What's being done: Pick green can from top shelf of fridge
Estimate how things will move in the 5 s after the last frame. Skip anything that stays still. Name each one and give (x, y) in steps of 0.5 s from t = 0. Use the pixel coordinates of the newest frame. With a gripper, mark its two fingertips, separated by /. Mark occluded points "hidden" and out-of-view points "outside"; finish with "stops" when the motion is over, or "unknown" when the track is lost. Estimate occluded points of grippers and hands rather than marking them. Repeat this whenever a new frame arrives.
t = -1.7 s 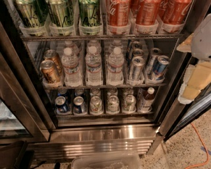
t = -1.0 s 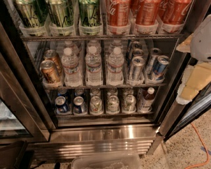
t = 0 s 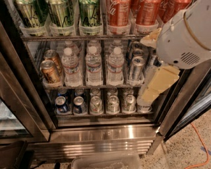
robot gripper: (139, 103)/(140, 41) (120, 100)/(130, 39) (101, 96)/(119, 36) (86, 91)/(111, 34) (78, 81)/(109, 33) (70, 71)/(108, 31) (58, 64)/(102, 25) (48, 56)/(97, 16) (51, 51)/(104, 11) (59, 49)/(112, 11) (66, 47)/(121, 10)

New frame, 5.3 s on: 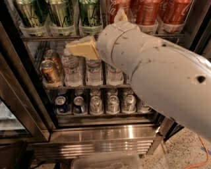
robot gripper: (66, 46)/(122, 9) (67, 44)/(123, 7) (66, 40)/(118, 7) (64, 36)/(110, 7) (63, 31)/(102, 7) (63, 23)/(101, 2) (67, 16)/(101, 0) (71, 12)/(102, 0) (73, 12)/(102, 0) (74, 14)/(102, 0) (75, 14)/(102, 0)

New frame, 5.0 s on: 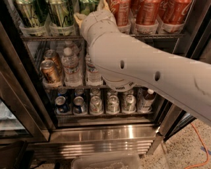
green LaCroix can: (90, 14) (90, 14) (89, 14) (88, 12) (85, 8) (82, 5) (91, 10) (107, 30) (119, 58) (116, 88) (106, 104)
robot gripper: (75, 14)/(102, 0) (75, 14)/(102, 0) (75, 14)/(101, 0) (73, 12)/(100, 1) (69, 8)/(97, 0) (65, 3)/(94, 0) (75, 9)/(104, 0) (92, 32)/(117, 17) (106, 63)/(127, 46) (105, 92)/(122, 77) (96, 109)/(110, 91)

